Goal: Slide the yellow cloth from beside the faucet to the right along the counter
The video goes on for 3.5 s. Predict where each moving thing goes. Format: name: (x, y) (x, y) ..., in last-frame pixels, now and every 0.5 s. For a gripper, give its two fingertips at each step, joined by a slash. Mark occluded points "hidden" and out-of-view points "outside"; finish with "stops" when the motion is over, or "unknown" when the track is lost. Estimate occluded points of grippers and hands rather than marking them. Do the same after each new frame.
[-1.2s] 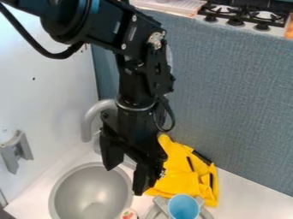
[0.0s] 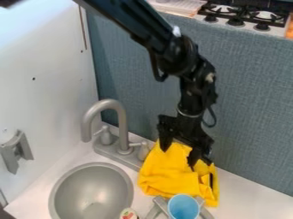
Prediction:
yellow cloth: (179, 172) (179, 172) (179, 172) (181, 173) (194, 180) (225, 192) (235, 196) (234, 195)
black robot gripper: (164, 150)/(191, 165) (164, 159)/(188, 175) (161, 164)/(185, 179) (164, 170)/(188, 183) (178, 180)/(202, 193) (217, 199)/(244, 215) (235, 208)/(263, 217) (238, 181)/(266, 205)

